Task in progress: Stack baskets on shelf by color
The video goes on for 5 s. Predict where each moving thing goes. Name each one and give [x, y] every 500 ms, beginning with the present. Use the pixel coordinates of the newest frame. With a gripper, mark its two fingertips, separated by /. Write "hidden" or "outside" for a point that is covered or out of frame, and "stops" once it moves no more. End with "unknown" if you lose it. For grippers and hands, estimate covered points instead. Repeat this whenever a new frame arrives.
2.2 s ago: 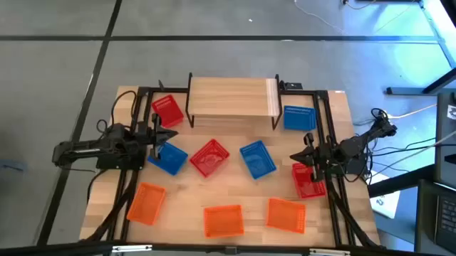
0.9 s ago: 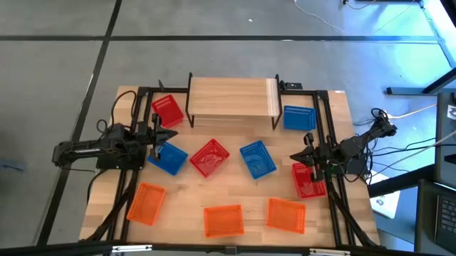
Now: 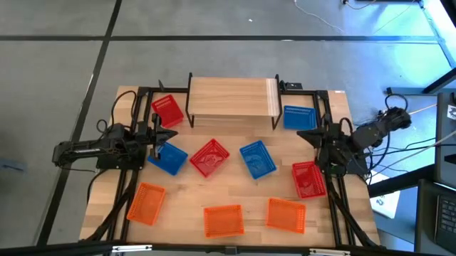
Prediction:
blue plastic basket: [258, 159] [258, 159] [258, 159] [258, 159] [258, 159] [258, 159] [256, 149] [251, 108] [255, 98] [259, 96] [259, 94]
robot's right gripper: [296, 133]/[296, 133] [290, 142]/[290, 142] [284, 149]/[285, 149] [273, 148]/[277, 147] [266, 154]/[270, 152] [261, 153]/[262, 152] [260, 141]/[261, 141] [260, 97]/[260, 96] [269, 90]/[269, 90] stops

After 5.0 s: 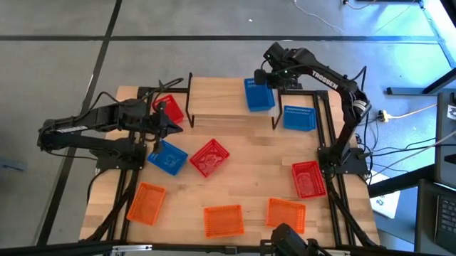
robot's left gripper: [183, 130]/[183, 130] [183, 130]/[183, 130] [183, 130]/[183, 130] [183, 130]/[183, 130] [183, 130]/[183, 130] [178, 150]/[178, 150] [161, 167]/[162, 168] [157, 178]/[160, 179] [161, 196]/[164, 197] [162, 202]/[165, 203] [162, 201]/[165, 202]
robot's right gripper: [267, 88]/[268, 88] [270, 89]/[271, 90] [269, 87]/[271, 87] [268, 87]/[272, 87] [266, 66]/[269, 66] [266, 78]/[268, 75] [271, 89]/[272, 85] [271, 107]/[271, 101] [272, 110]/[271, 105] stops

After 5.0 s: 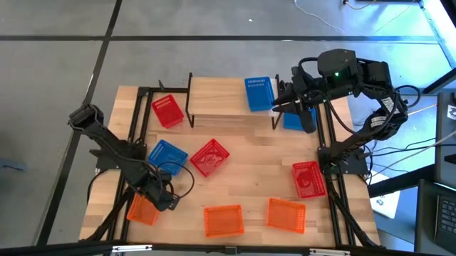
orange plastic basket: [146, 203] [147, 208] [145, 206] [145, 206] [148, 190] [150, 174] [164, 156] [192, 141] [207, 142] stops
robot's left gripper: [162, 201]/[165, 202] [162, 201]/[165, 203] [162, 204]/[165, 205] [164, 203]/[167, 204] [164, 205]/[164, 205] [167, 199]/[167, 199] [173, 166]/[173, 166] [194, 149]/[194, 149] [200, 154]/[200, 154] [200, 156]/[200, 156] [200, 159]/[200, 159]
robot's right gripper: [272, 110]/[271, 105] [272, 110]/[271, 105] [272, 110]/[271, 105] [272, 110]/[271, 105] [272, 111]/[271, 105] [273, 111]/[272, 106] [274, 112]/[273, 107] [261, 130]/[257, 125] [235, 133]/[232, 129] [222, 124]/[221, 119] [219, 136]/[216, 132]

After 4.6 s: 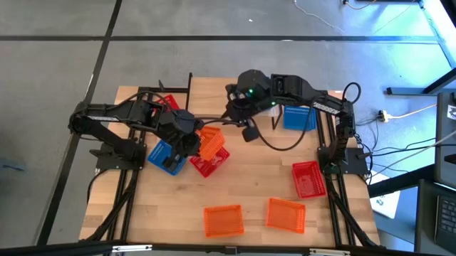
orange plastic basket: [207, 143] [207, 145] [207, 147] [207, 147] [209, 146] [211, 144] [213, 136] [216, 109] [225, 95] stops
robot's left gripper: [200, 156]/[200, 156] [200, 158]/[200, 158] [199, 159]/[199, 159] [200, 158]/[200, 158] [203, 154]/[203, 154] [208, 149]/[205, 154] [209, 137]/[206, 143] [201, 119]/[200, 125] stops
robot's right gripper: [222, 125]/[220, 120] [218, 138]/[216, 133] [216, 143]/[213, 139] [217, 145]/[214, 142] [218, 144]/[218, 144] [219, 142]/[219, 142] [223, 139]/[223, 139] [224, 117]/[224, 117] [231, 103]/[231, 103] [236, 107]/[236, 106] [238, 109]/[237, 105]

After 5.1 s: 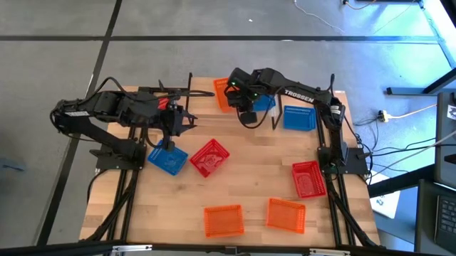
red plastic basket: [209, 158] [209, 158] [209, 158] [209, 158] [209, 158] [209, 158] [208, 160] [205, 152] [198, 117] [199, 97] [201, 94]
robot's left gripper: [198, 118]/[197, 124] [194, 120]/[194, 126] [189, 132]/[192, 134] [196, 147]/[198, 150] [201, 148]/[204, 151] [200, 148]/[203, 151] [201, 152]/[201, 152] [196, 147]/[196, 147] [189, 109]/[189, 109] [190, 91]/[190, 91] [190, 92]/[190, 92]
robot's right gripper: [238, 109]/[237, 105] [238, 107]/[237, 102] [250, 126]/[248, 121] [274, 125]/[271, 119] [273, 130]/[271, 124] [271, 130]/[268, 125] [270, 130]/[268, 125] [271, 130]/[269, 125] [267, 114]/[267, 108] stops

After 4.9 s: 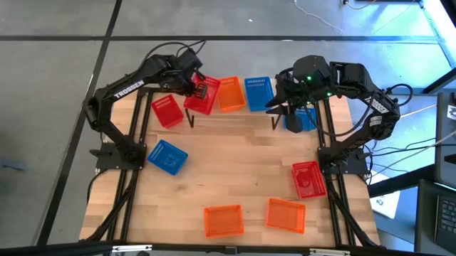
robot's left gripper: [192, 93]/[192, 93] [187, 93]/[187, 93] [189, 96]/[189, 96] [192, 97]/[192, 97] [191, 93]/[192, 93] [189, 91]/[191, 91] [186, 90]/[188, 91] [191, 127]/[192, 129] [190, 152]/[191, 154] [186, 160]/[186, 162] [185, 162]/[186, 164]
robot's right gripper: [266, 113]/[265, 107] [266, 113]/[265, 107] [266, 113]/[265, 107] [266, 113]/[265, 107] [266, 113]/[265, 107] [266, 113]/[265, 107] [272, 112]/[272, 107] [294, 126]/[294, 122] [300, 165]/[299, 161] [291, 186]/[290, 181] [294, 148]/[297, 144]

